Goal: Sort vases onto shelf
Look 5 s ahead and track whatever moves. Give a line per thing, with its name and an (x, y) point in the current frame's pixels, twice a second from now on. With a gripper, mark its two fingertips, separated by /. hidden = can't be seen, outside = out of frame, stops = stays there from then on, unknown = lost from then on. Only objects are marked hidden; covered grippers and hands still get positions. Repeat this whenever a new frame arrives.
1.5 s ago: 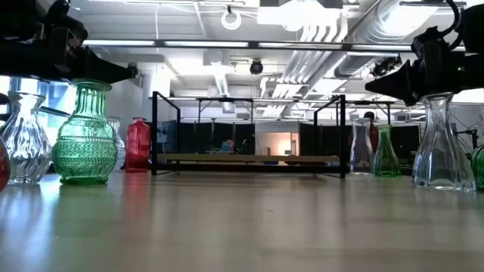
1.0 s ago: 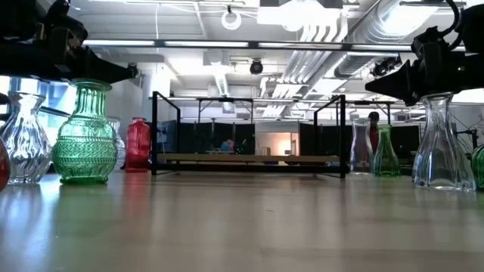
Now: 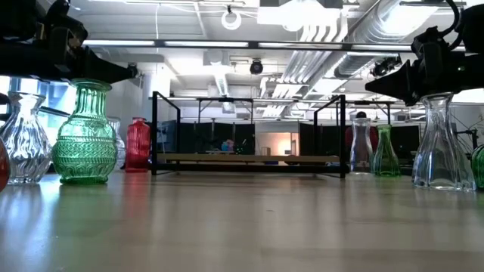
robot's left gripper: (133, 74)/(133, 74) (133, 73)/(133, 73) (133, 75)/(133, 75) (133, 74)/(133, 74) (134, 70)/(133, 70) (132, 68)/(132, 68) (132, 68)/(132, 68) (134, 70)/(134, 69) (133, 66)/(133, 66) (134, 63)/(133, 63) (134, 62)/(133, 62)
robot's right gripper: (365, 89)/(365, 89) (365, 89)/(365, 89) (365, 89)/(365, 89) (369, 50)/(369, 50) (357, 72)/(358, 75) (368, 76)/(375, 78) (377, 108)/(396, 112) (383, 117)/(403, 120) (377, 121)/(397, 125) (378, 127)/(398, 129) (375, 133)/(391, 133)

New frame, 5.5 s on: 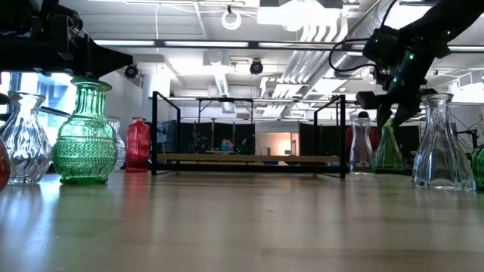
slender green glass vase: (388, 147) (389, 88) (319, 59) (283, 84) (284, 123) (291, 129) (296, 134) stops
robot's right gripper: (382, 126)/(392, 126) (377, 64)/(386, 65) (303, 31)/(309, 34) (276, 80)/(282, 80) (281, 108)/(288, 108) (288, 117)/(296, 117) (290, 118)/(298, 117) (288, 119)/(300, 119) (289, 119)/(302, 118) (286, 100)/(298, 99) (265, 104)/(266, 104)

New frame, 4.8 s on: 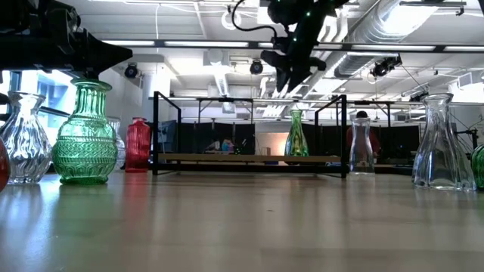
round patterned green vase: (85, 134) (85, 134) (85, 134) (85, 134) (83, 134) (84, 133) (109, 118) (159, 85) (206, 71) (243, 85) (247, 102)
robot's left gripper: (133, 54)/(133, 54) (134, 62)/(134, 62) stops
robot's right gripper: (278, 94)/(285, 94) (226, 94)/(227, 94) (159, 68)/(165, 79) (85, 61)/(112, 86) (68, 78)/(96, 98) (70, 84)/(87, 96) (81, 50)/(97, 65) (128, 29)/(141, 41) (190, 36)/(202, 41) (224, 65)/(231, 65) (224, 81)/(232, 83)

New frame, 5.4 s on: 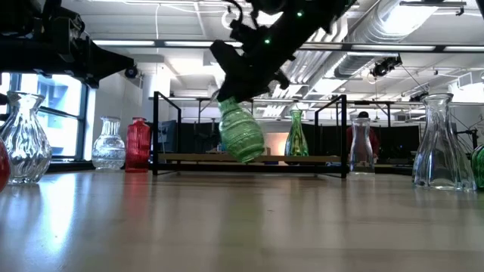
round patterned green vase: (239, 128) (295, 115) (298, 121) (301, 126) (301, 128) (295, 126) (288, 125) (285, 128) stops
robot's right gripper: (224, 97)/(233, 99) (284, 90)/(295, 90) (291, 104)/(301, 104) (289, 105)/(303, 105) (286, 105)/(302, 106) (279, 97)/(295, 98) (270, 102)/(285, 104) (268, 105)/(284, 107) (268, 106)/(286, 106) (264, 90)/(282, 87) (256, 91)/(261, 91)

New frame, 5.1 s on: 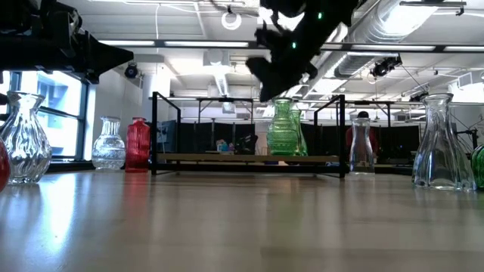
round patterned green vase: (284, 128) (288, 129) (291, 129) (293, 129) (293, 129) (293, 129) (296, 130) (298, 130) (299, 130) stops
robot's right gripper: (263, 103)/(264, 103) (275, 125)/(277, 125) (281, 126)/(283, 126) (275, 123)/(277, 122) (274, 127)/(276, 126) (278, 128)/(280, 128) (283, 129)/(285, 129) (285, 131)/(287, 130) (292, 134)/(294, 133) (289, 130)/(291, 129) (297, 132)/(299, 131)

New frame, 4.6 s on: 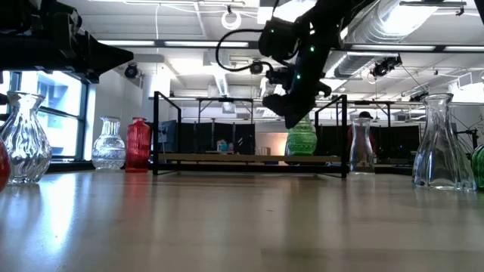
squat ribbed green vase: (482, 165) (482, 165) (482, 165) (482, 165) (482, 165) (482, 165) (482, 165) (482, 165) (482, 165) hidden (418, 32)
robot's right gripper: (288, 127)/(289, 126) (298, 130)/(300, 129) (299, 128)/(301, 127) (297, 124)/(299, 123) (291, 98)/(292, 98) (461, 53)/(461, 54) outside outside outside outside (390, 13)/(397, 20)

